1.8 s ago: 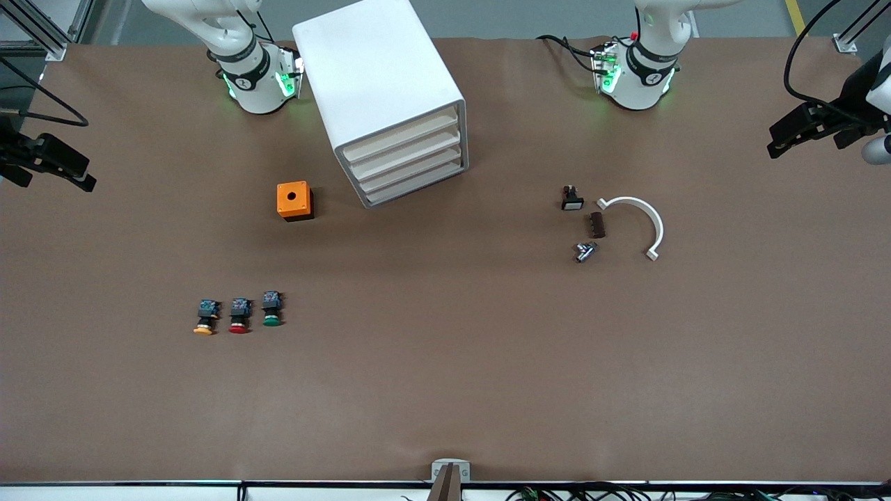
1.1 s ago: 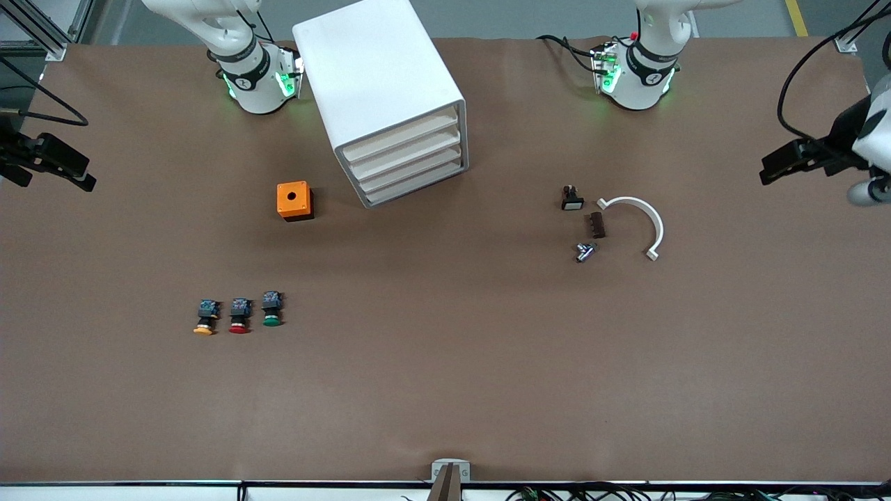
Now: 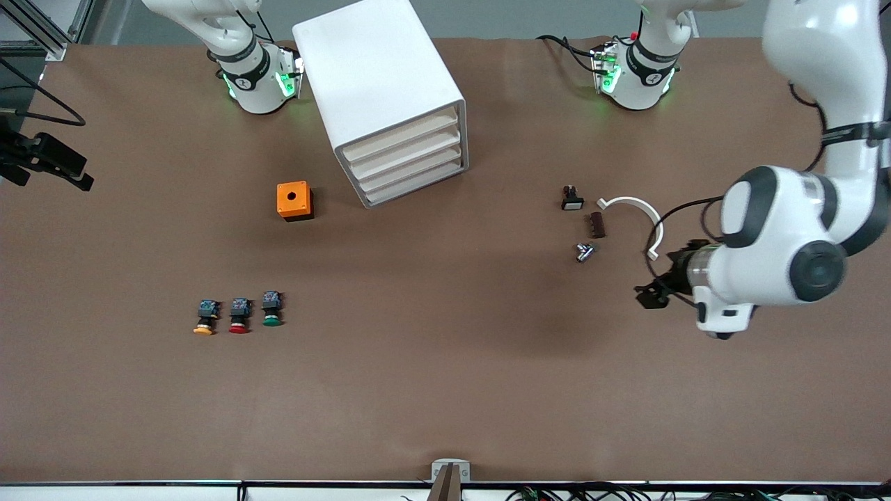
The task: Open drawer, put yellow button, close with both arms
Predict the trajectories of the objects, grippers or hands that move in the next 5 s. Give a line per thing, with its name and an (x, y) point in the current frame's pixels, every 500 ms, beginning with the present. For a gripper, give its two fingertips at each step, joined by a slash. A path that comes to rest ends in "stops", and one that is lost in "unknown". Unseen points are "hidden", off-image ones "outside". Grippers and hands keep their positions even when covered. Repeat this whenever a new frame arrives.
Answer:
yellow push button: (206, 317) (206, 317) (206, 317) (206, 317) (206, 317) (206, 317) (204, 317) (193, 315) (206, 290) (274, 249) (351, 211)
white cabinet drawer: (383, 85) (383, 85) (383, 85) (383, 85) (383, 85) (383, 85) (386, 94) (406, 141) (411, 152) stops
robot's left gripper: (638, 290)/(667, 258) (541, 271)/(555, 233) (485, 235)/(486, 198) (448, 192)/(443, 164) (428, 163)/(422, 143) (413, 138)/(408, 122) (411, 134)/(410, 129) (436, 180)/(435, 175) (442, 202)/(439, 179) (496, 248)/(492, 211) (580, 286)/(581, 244)
robot's right gripper: (29, 181)/(89, 186) (67, 207)/(122, 210) (137, 275)/(181, 279) (167, 296)/(204, 301) (181, 299)/(215, 304) (190, 302)/(220, 307) (201, 302)/(216, 305) (190, 297)/(205, 301) (212, 268)/(226, 278) (280, 221)/(291, 237) (385, 188)/(392, 206)

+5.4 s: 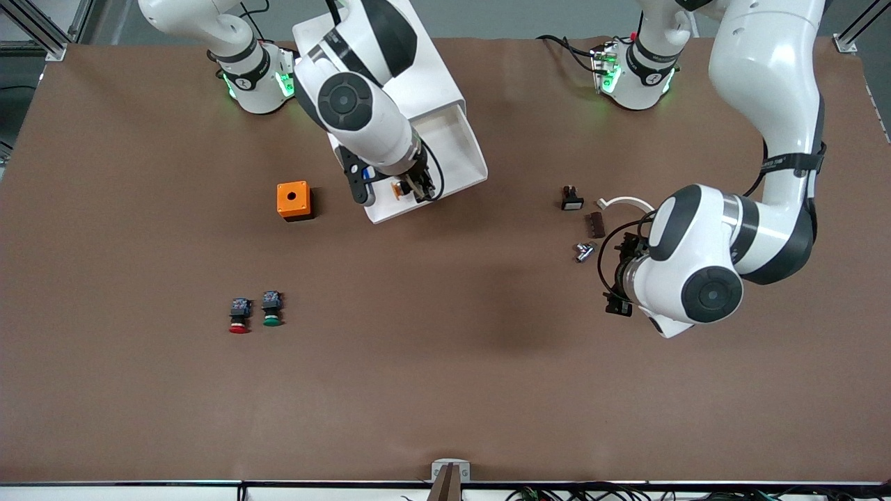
yellow push button: (409, 185) (415, 189) (418, 186) (417, 186) (412, 178) (408, 171) (398, 153) (391, 135) stops
white cabinet drawer: (411, 152) (411, 152) (411, 152) (410, 151) (406, 141) (402, 132) (393, 110) (384, 88) stops
robot's left gripper: (608, 293)/(618, 250) (609, 289)/(633, 251) (577, 290)/(611, 261) (502, 271)/(539, 252) (451, 240)/(489, 225) (421, 208)/(459, 195) (402, 177)/(439, 163) (394, 157)/(430, 144) (407, 179)/(443, 164) (515, 264)/(555, 241) (655, 270)/(704, 251)
robot's right gripper: (424, 170)/(430, 187) (427, 167)/(433, 189) (366, 173)/(378, 216) (229, 196)/(261, 227) (98, 232)/(145, 241) (34, 222)/(90, 225) (36, 203)/(92, 206) (36, 196)/(93, 200) stops

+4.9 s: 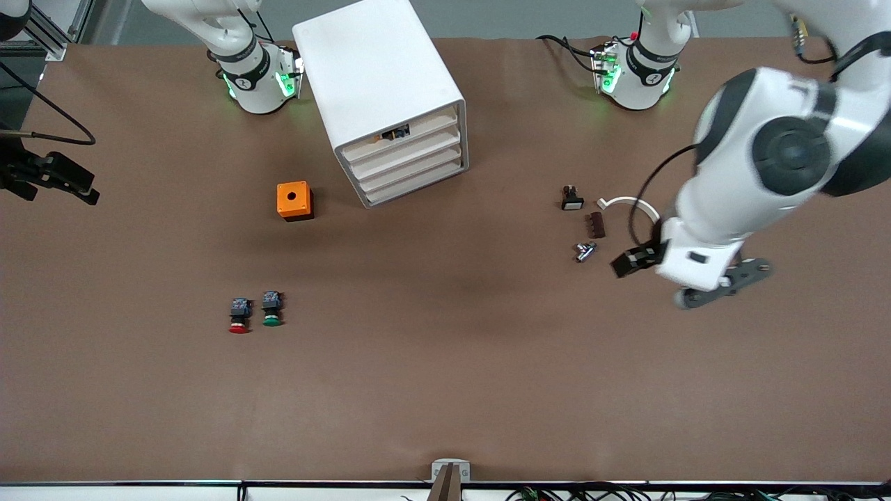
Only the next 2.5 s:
robot's left gripper: (625, 271)/(671, 251) (755, 247)/(813, 233) (786, 205)/(848, 197) (789, 169)/(851, 161) (784, 168)/(846, 162) (764, 162)/(826, 159)

